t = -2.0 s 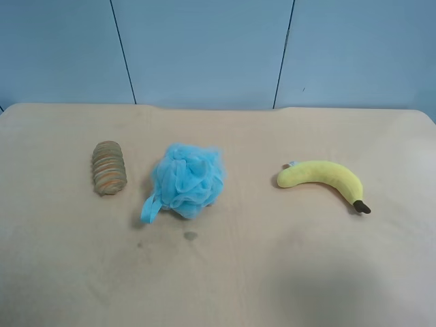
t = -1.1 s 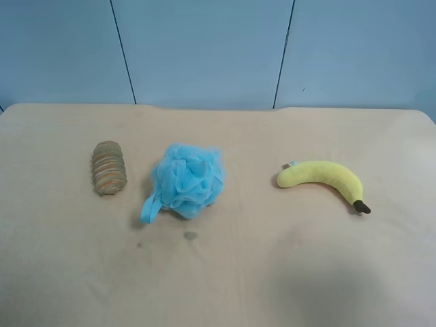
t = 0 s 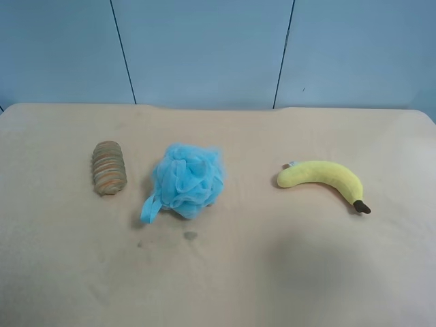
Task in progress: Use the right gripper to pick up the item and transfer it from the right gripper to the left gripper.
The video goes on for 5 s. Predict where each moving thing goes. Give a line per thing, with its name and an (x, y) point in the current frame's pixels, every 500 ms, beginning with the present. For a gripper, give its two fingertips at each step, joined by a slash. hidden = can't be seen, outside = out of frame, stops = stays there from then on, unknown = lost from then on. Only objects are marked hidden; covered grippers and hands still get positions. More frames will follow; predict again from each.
yellow plush banana: (324, 179) (324, 179) (324, 179) (324, 179) (323, 180) (321, 175) (314, 148) (280, 126) (238, 130) (214, 120) (198, 115)
right gripper: outside outside (381, 176)/(415, 164) (353, 195)/(378, 184) (335, 204)/(357, 193) (336, 194)/(356, 185) (335, 167)/(350, 158) (309, 149)/(324, 140) (277, 155)/(293, 145) (255, 147)/(271, 136) (239, 142)/(256, 131)

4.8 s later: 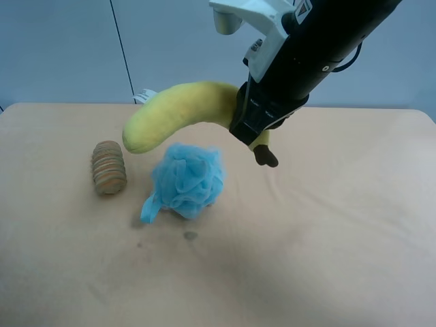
yellow plush banana: (199, 114) (195, 116) (190, 118) (182, 120) (180, 122) (181, 122) (181, 122) (183, 121) (190, 115) (198, 109) (164, 100)
left gripper: outside outside (160, 153)/(148, 102) (159, 152)/(159, 112) (159, 152)/(162, 120) (159, 152)/(161, 125) (160, 152)/(162, 125) (161, 151)/(164, 124) (168, 146)/(170, 119) (175, 141)/(177, 113) (141, 122)/(156, 98)
right gripper: (242, 142)/(258, 131) (235, 142)/(252, 131) (229, 144)/(246, 133) (221, 149)/(238, 137) (220, 166)/(248, 151) (248, 182)/(295, 162) (343, 215)/(377, 197) (430, 255)/(435, 244) outside outside outside

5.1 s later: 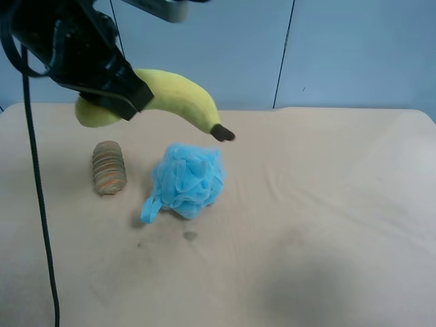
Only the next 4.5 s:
yellow plush banana: (153, 97) (45, 68) (33, 103) (55, 122) (62, 144) stops
left gripper: (131, 117)/(150, 94) (19, 88)/(37, 51) (16, 120)/(31, 79) (42, 138)/(59, 106) (26, 154)/(66, 139) (4, 114)/(25, 99) outside outside outside outside

